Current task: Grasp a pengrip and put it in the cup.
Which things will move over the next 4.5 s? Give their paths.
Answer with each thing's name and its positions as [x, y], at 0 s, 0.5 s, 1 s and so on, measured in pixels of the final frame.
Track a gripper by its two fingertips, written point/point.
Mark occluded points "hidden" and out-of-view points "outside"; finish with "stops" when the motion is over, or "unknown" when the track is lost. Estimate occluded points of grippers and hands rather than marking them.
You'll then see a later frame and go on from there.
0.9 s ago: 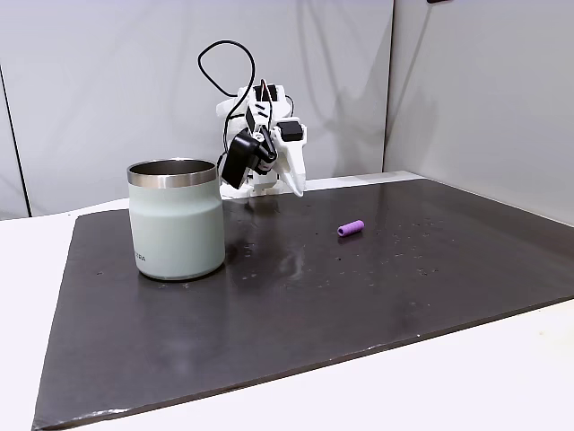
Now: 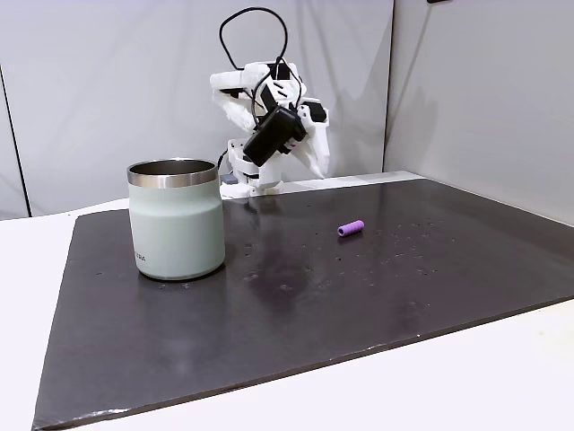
purple pen grip: [351, 228] [351, 228] [351, 228] [351, 228] [340, 219] [316, 180] [259, 138] [195, 117] hidden hidden
white robot gripper: [321, 179]/[325, 177] [340, 199]/[351, 195] [353, 216]/[371, 212] [348, 224]/[364, 224] [339, 218]/[347, 221] [315, 178]/[322, 180] [259, 137]/[264, 139] [197, 117]/[200, 119] [174, 117]/[181, 106] [170, 121]/[187, 87]

